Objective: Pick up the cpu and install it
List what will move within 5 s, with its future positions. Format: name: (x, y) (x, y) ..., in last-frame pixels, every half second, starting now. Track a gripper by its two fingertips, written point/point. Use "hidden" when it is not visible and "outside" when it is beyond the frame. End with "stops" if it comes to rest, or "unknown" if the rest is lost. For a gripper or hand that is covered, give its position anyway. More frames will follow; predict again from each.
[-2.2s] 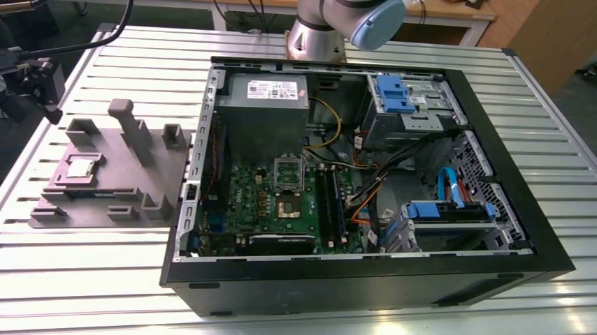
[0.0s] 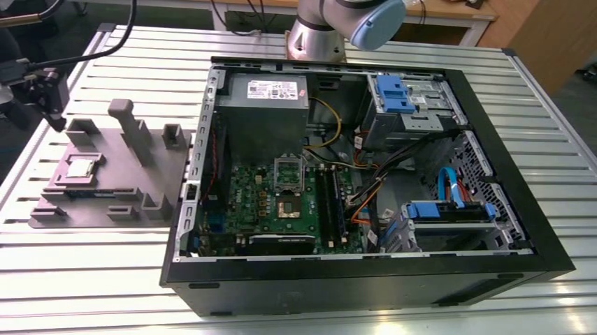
gripper: (65, 135)/(34, 135) (69, 140)/(39, 139) (74, 144)/(44, 144) (77, 149)/(47, 149) (82, 154)/(53, 154) (87, 157)/(56, 157) (94, 159)/(53, 159) (97, 164)/(57, 164) (100, 167)/(60, 167) (102, 170)/(63, 170) (103, 172)/(64, 172)

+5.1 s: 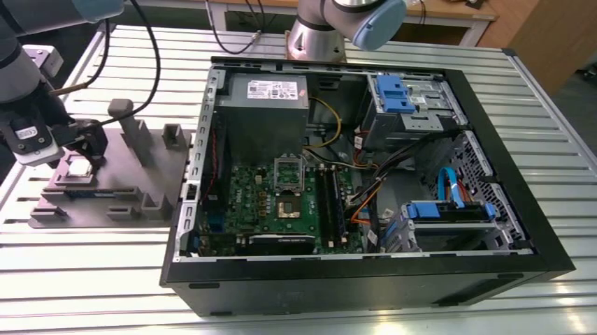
silver square CPU: (80, 168) (80, 168) (80, 168) (80, 168) (80, 168) (80, 167) (79, 166) (75, 160) (70, 155) (66, 149) (63, 146)
gripper: (103, 172)/(64, 172) (104, 172)/(66, 172) (106, 174)/(69, 174) (107, 175)/(70, 175) (103, 176)/(75, 176) (101, 176)/(78, 176) (100, 175)/(77, 175) (97, 171)/(73, 171) (91, 165)/(67, 165) (87, 159)/(63, 160) (84, 155)/(59, 155)

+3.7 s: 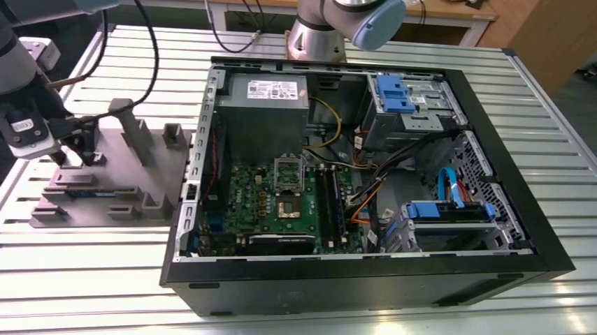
silver square CPU: (74, 158) (68, 152) (64, 148) (62, 145) (61, 145) (61, 144) (61, 144) (61, 144) (60, 144) (59, 142) (57, 140)
gripper: (95, 169)/(71, 169) (89, 162)/(65, 162) (86, 158)/(61, 158) (83, 154)/(58, 154) stops

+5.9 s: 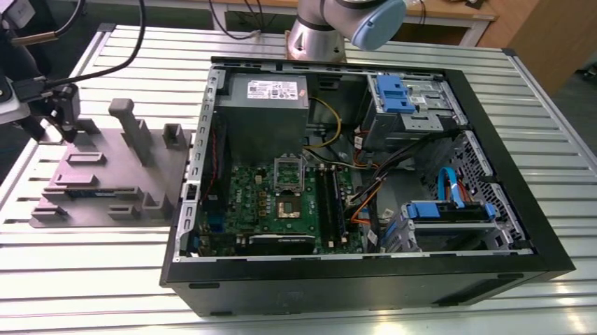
silver square CPU: (53, 136) (51, 133) (49, 130) (46, 128) (44, 126) (41, 122) (37, 119) (33, 114) (27, 108) (21, 101) (15, 94)
gripper: (76, 145)/(50, 145) (74, 143)/(47, 142) (72, 141)/(46, 140) (70, 139)/(44, 138) (68, 136)/(41, 135) (66, 133)/(39, 132) (63, 130)/(36, 129) (59, 125)/(31, 124) (54, 119)/(26, 117) (49, 112)/(19, 111) (43, 105)/(13, 104)

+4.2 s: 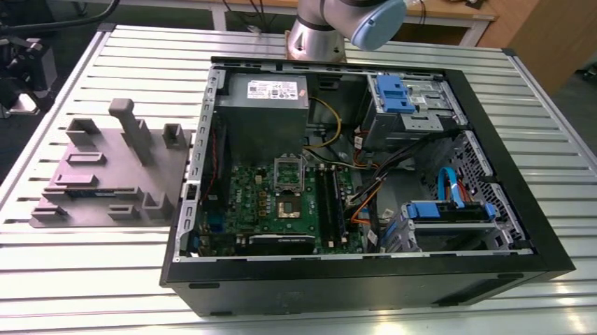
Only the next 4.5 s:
silver square CPU: (24, 105) (18, 98) (13, 92) (12, 91) (11, 90) (11, 90) (7, 84) (2, 75) (1, 68) (5, 66)
gripper: (52, 116)/(23, 115) (47, 110)/(17, 108) (42, 103)/(12, 102) (41, 102)/(10, 100) (40, 102)/(10, 100) (40, 102)/(10, 100) (37, 98)/(7, 96) (29, 88)/outside (22, 79)/outside (30, 79)/outside

